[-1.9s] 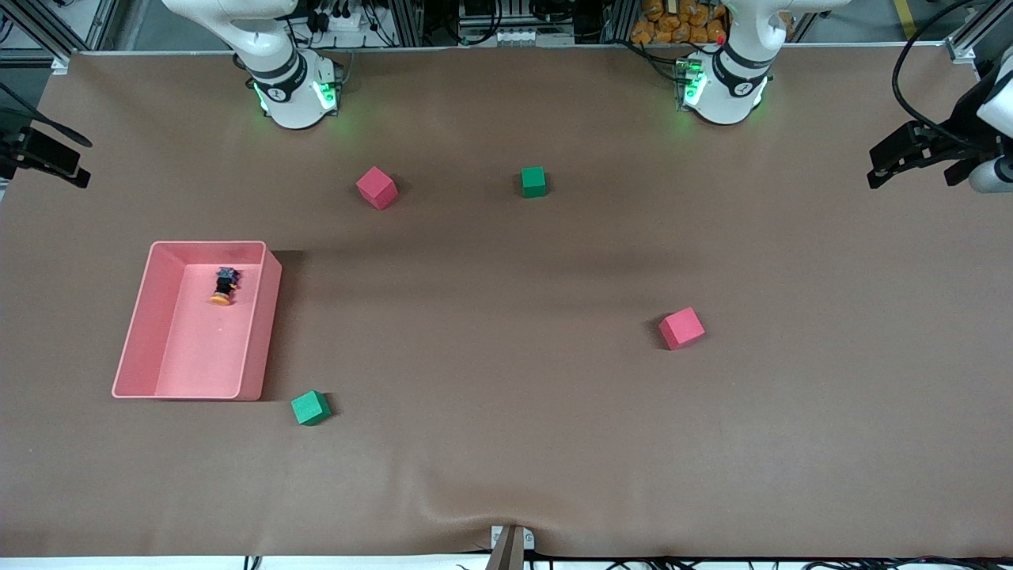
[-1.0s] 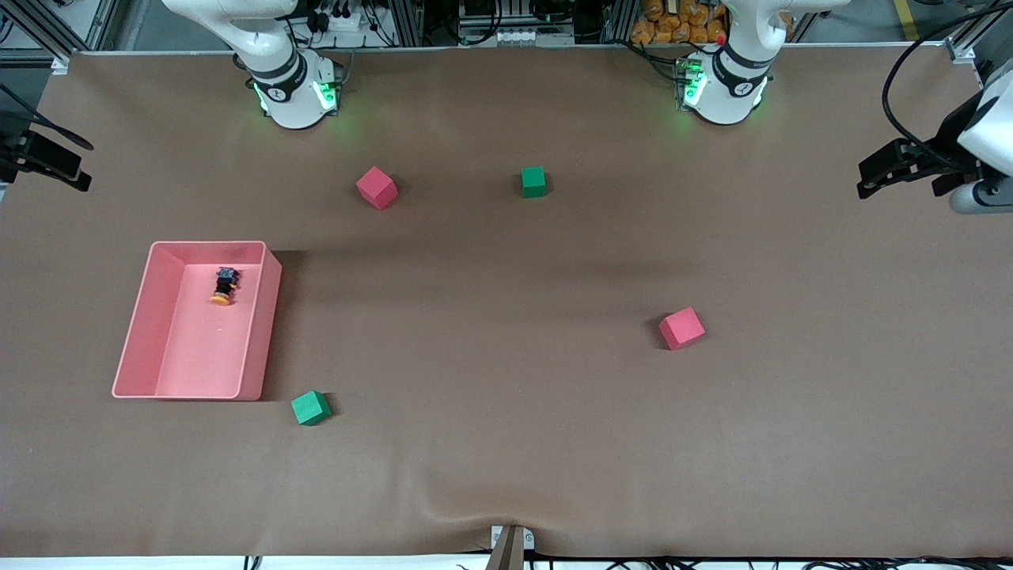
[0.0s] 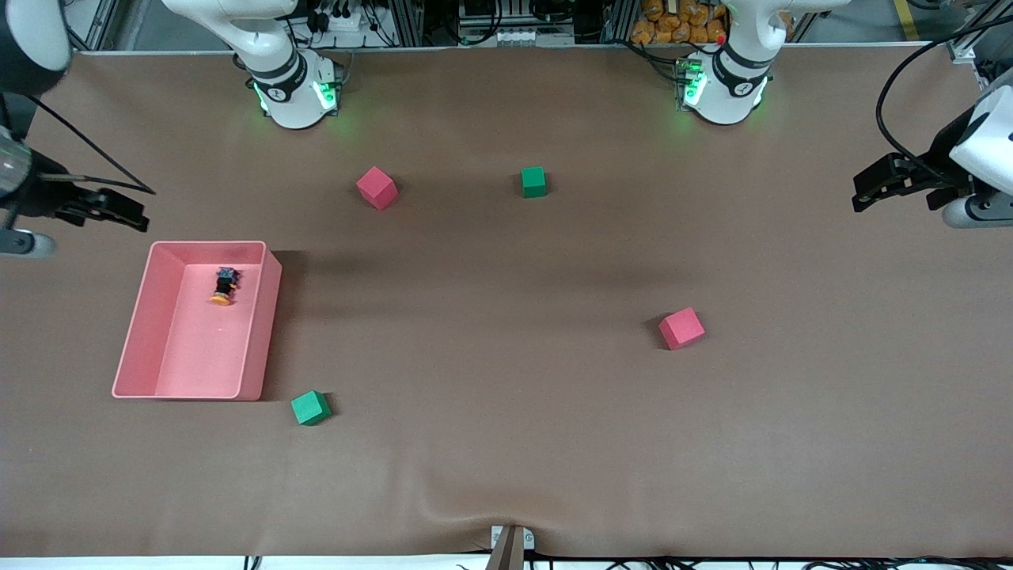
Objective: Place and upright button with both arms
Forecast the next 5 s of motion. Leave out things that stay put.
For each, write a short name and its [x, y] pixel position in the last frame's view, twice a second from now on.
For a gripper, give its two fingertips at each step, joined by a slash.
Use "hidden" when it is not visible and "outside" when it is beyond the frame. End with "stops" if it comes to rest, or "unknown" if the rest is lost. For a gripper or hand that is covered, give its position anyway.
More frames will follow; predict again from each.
robot's right gripper: [86, 220]/[144, 225] [140, 239]/[190, 243] [175, 251]/[220, 255] [174, 269]/[216, 271] [184, 285]/[226, 285] [193, 294]/[234, 293] [196, 295]/[236, 294] [201, 287]/[240, 286] [200, 285]/[239, 284] [201, 282]/[240, 280] [213, 279]/[238, 277]

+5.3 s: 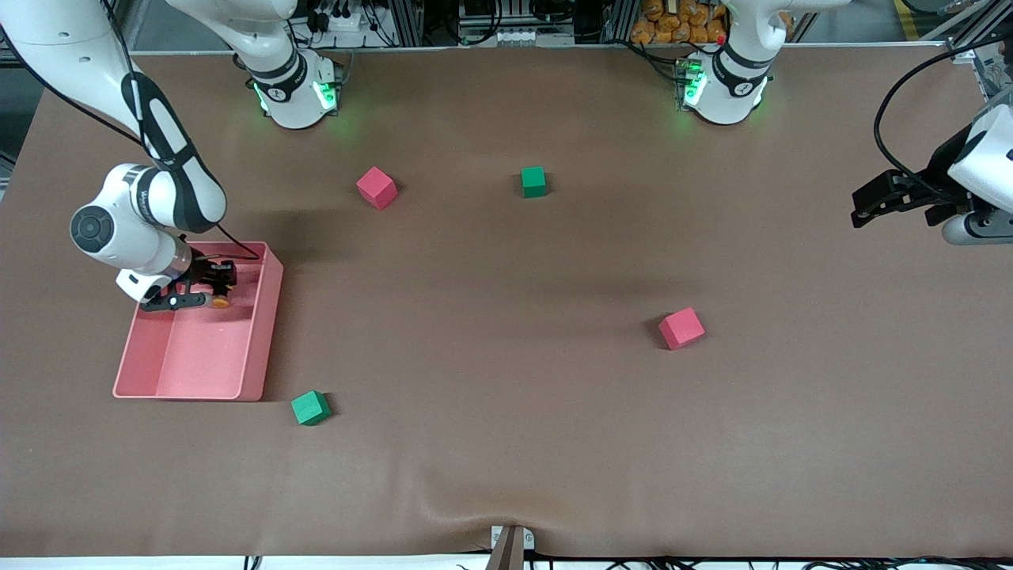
black push button with orange cap: [222, 288] [202, 306] [225, 322] [321, 319] [444, 307] [538, 297] [569, 294] stops
robot's left gripper: [857, 222]/[926, 219] [860, 222]/[928, 219] [866, 222]/[934, 218] [884, 213]/[954, 208] [891, 209]/[962, 204] [868, 211]/[939, 208] [863, 211]/[934, 209] [849, 215]/[918, 214] [836, 224]/[902, 218] [817, 238]/[880, 232] [729, 239]/[788, 241]
robot's right gripper: [215, 282]/[232, 280] [189, 307]/[208, 304] [204, 326]/[224, 319] [303, 327]/[322, 316] [441, 306]/[459, 298] [527, 294]/[545, 289] [564, 289]/[582, 285] [559, 293]/[588, 288] [531, 314]/[575, 309] [419, 340]/[468, 333] [293, 323]/[341, 316]

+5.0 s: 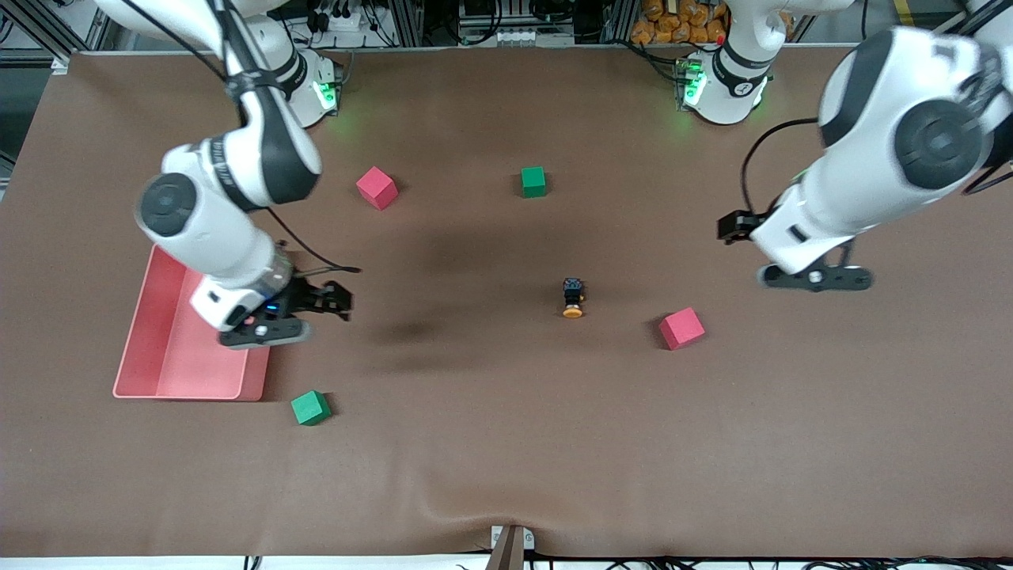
robot's left gripper: [732, 239]/[792, 241] [688, 257]/[742, 260] [620, 276]/[667, 283] [598, 277]/[643, 281] [574, 276]/[617, 279] [560, 281]/[601, 283] [560, 286]/[594, 287] [556, 291]/[584, 292] [557, 290]/[575, 290] [539, 298]/[557, 295] [492, 316]/[510, 311]
robot's right gripper: [298, 324]/[346, 317] [182, 305]/[234, 296] [99, 261]/[158, 254] [36, 224]/[99, 221] [42, 199]/[103, 203] [44, 187]/[107, 190] [73, 190]/[145, 190] [42, 186]/[104, 192] [32, 183]/[92, 190] stops

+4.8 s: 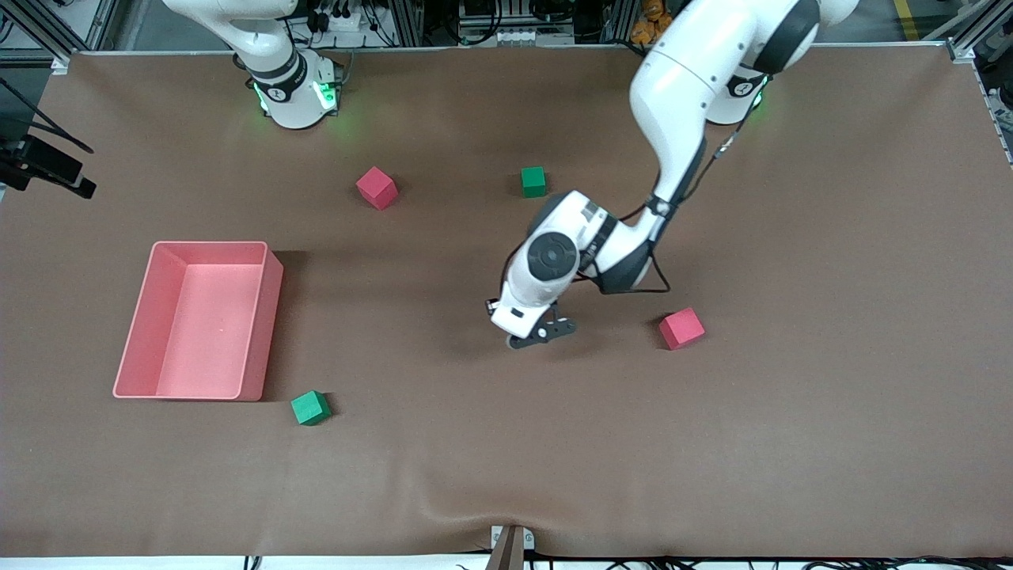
robot's left gripper: [505, 311]/[523, 306] [479, 317]/[497, 311] [480, 329]/[498, 322] [473, 326]/[491, 323] [474, 328]/[493, 325] [463, 325]/[501, 319] [457, 297]/[497, 282] [459, 255]/[503, 235] [582, 266]/[633, 235] [716, 300]/[772, 271] [848, 286]/[912, 268]

